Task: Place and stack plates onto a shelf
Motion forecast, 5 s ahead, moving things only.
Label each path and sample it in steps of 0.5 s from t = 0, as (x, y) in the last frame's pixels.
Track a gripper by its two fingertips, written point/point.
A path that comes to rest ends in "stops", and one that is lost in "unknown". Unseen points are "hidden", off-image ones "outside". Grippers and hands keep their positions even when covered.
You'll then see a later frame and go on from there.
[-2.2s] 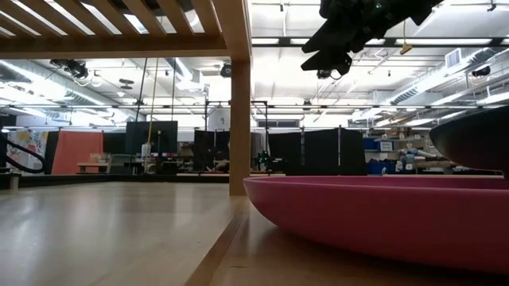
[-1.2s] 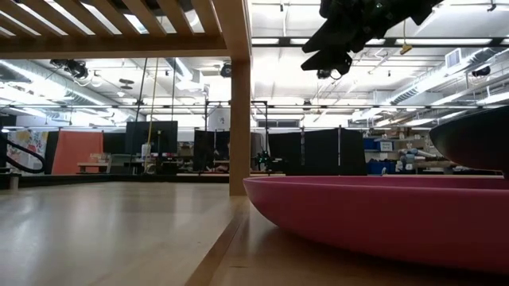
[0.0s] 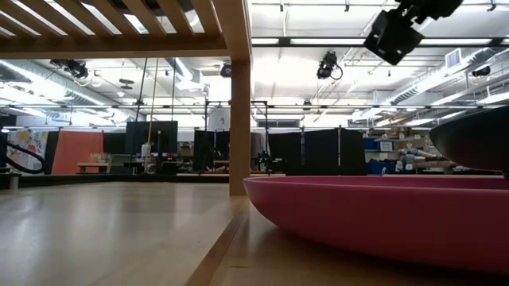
dark teal plate: (489, 141) (489, 141) (489, 141) (488, 141) (486, 141) (481, 145) (477, 143) (457, 82) (377, 61) (305, 66) (260, 56)
pink plate: (406, 218) (406, 218) (406, 218) (406, 218) (406, 218) (409, 205) (409, 208) (405, 216) stops
robot's right gripper: (417, 5)/(385, 47) (448, 63)/(408, 97) (460, 138)/(420, 155) (480, 157)/(445, 168) (468, 157)/(451, 162) (462, 158)/(458, 160) (462, 158)/(460, 159) (426, 109)/(424, 111) (354, 70)/(354, 71) (313, 53)/(313, 54) (286, 55)/(287, 55)

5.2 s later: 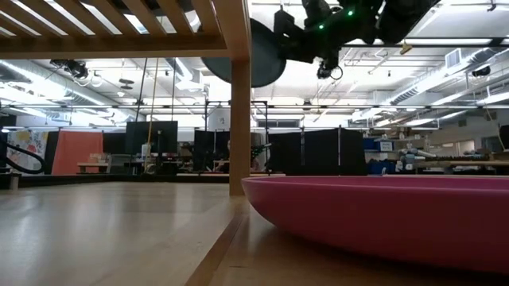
dark teal plate: (243, 52) (240, 41) (240, 42) (239, 43) (237, 43) (235, 46) (235, 49) (235, 50) (238, 49) (247, 30) (254, 3)
robot's left gripper: outside (174, 12)/(185, 7) (197, 32)/(208, 31) (196, 40)/(204, 40) (200, 39)/(201, 39) (199, 39)/(201, 39) (201, 41)/(202, 41) (200, 41)/(201, 42) (199, 42)/(200, 42) (213, 45)/(214, 44) outside
robot's right gripper: (279, 55)/(280, 56) (276, 50)/(276, 50) (275, 50)/(276, 51) (275, 51)/(276, 52) (274, 51)/(275, 52) (271, 49)/(274, 51) (262, 46)/(273, 55) (262, 46)/(274, 55) (292, 64)/(302, 68) (330, 85)/(339, 87) (331, 96)/(338, 98)

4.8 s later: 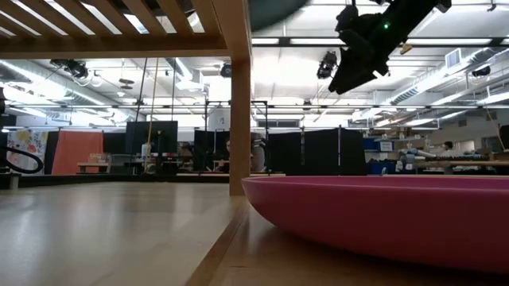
robot's left gripper: (226, 17)/(227, 16) outside outside outside outside outside outside outside outside outside outside

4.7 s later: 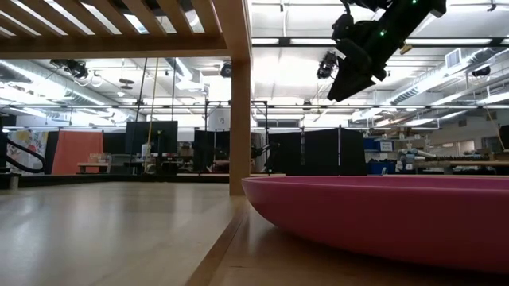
peach plate: hidden hidden hidden hidden hidden hidden hidden (428, 184) (423, 179) (366, 133) (298, 71)
robot's left gripper: outside outside (81, 7)/outside (125, 9)/outside (135, 16)/(132, 5) stops
robot's right gripper: (329, 99)/(337, 101) (329, 99)/(337, 101) (332, 99)/(340, 107) (363, 112)/(376, 120) (370, 124)/(383, 129) (392, 172)/(406, 168) (401, 187)/(413, 182) (411, 187)/(414, 186) (409, 184)/(410, 184) (350, 124)/(351, 124) (285, 41)/(285, 42)

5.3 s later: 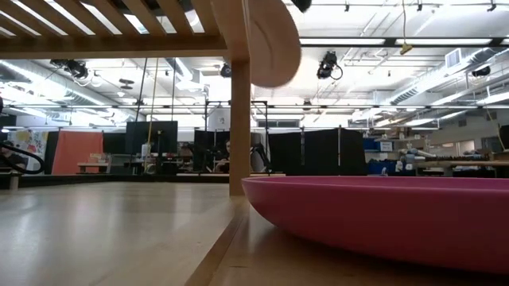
peach plate: (258, 33) (248, 10) hidden hidden hidden hidden hidden hidden hidden hidden hidden
robot's left gripper: (135, 17)/(131, 6) (128, 21)/(124, 11) stops

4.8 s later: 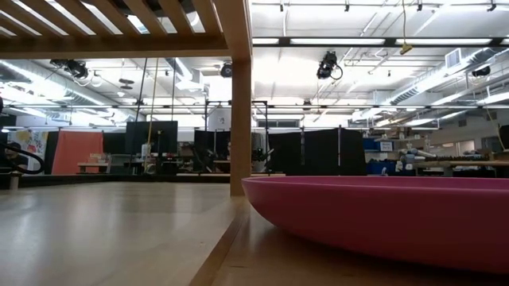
robot's right gripper: outside outside outside (428, 70)/(402, 97) (424, 143)/(408, 156) (428, 174)/(417, 186) (431, 183)/(421, 196) (411, 177)/(404, 190) (411, 177)/(405, 190) (404, 173)/(398, 187) (401, 197)/(396, 207)

